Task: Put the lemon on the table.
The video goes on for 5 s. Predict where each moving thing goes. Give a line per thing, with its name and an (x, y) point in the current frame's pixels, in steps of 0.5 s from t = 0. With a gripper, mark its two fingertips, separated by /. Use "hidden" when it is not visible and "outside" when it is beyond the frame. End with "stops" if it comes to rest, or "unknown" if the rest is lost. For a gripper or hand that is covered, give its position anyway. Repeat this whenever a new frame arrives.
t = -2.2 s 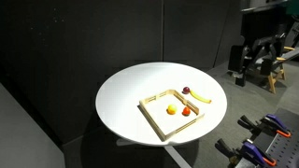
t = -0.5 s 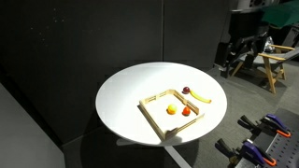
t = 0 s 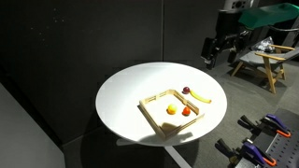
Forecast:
gripper: (231, 63)/(210, 69) (212, 62)/(195, 67) (202, 68)/(190, 73) (193, 70)/(184, 77) (186, 78)/(177, 85) (184, 80)/(176, 87) (184, 80)/(176, 88) (181, 85)/(175, 93) (180, 91)/(175, 100) (178, 95)/(173, 103) (175, 96)/(170, 105)

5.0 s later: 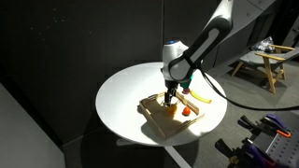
yellow lemon: (172, 109) (172, 109) (172, 109) (173, 109) (174, 108) (173, 104) (176, 96) (183, 87) (189, 79) (192, 77) (195, 78)
gripper: (175, 96)/(170, 105) (175, 98)/(170, 106) (176, 100)/(171, 109) (176, 101)/(172, 110) (175, 103)/(172, 109) (175, 101)/(172, 106) (179, 93)/(175, 99) (186, 84)/(181, 89) (194, 77)/(187, 81) (197, 74)/(190, 77) (198, 77)/(192, 80)

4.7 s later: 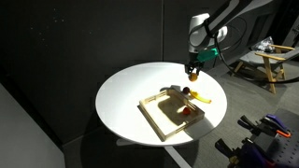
yellow lemon: (193, 77) (196, 78) (202, 75) (211, 73) (218, 76) (218, 82) (216, 83) (214, 85) (213, 85) (212, 87) (212, 88)
gripper: (197, 75)/(190, 78) (200, 76)/(193, 79) (206, 74)/(199, 76) (215, 72)/(207, 74) (222, 74)/(214, 76) (222, 81)/(214, 83) (218, 84)/(211, 86) (217, 84)/(210, 86) (217, 84)/(210, 86) (217, 86)/(210, 88) (216, 86)/(209, 89)

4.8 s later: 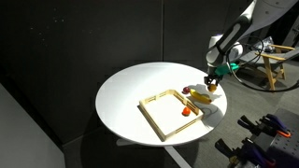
gripper: (216, 86)/(209, 89) (215, 86)/(208, 89) (214, 88)/(207, 90) (216, 86)/(206, 90) (217, 86)/(207, 90) (217, 86)/(207, 90) (216, 86)/(206, 91) (214, 85)/(205, 91) (212, 85)/(203, 91) (209, 86)/(200, 92) (212, 87)/(201, 93)

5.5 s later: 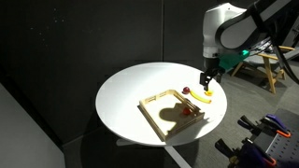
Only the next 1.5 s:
gripper: (219, 83)/(207, 90) (223, 77)/(212, 85) (225, 76)/(214, 82) (227, 75)/(216, 81)

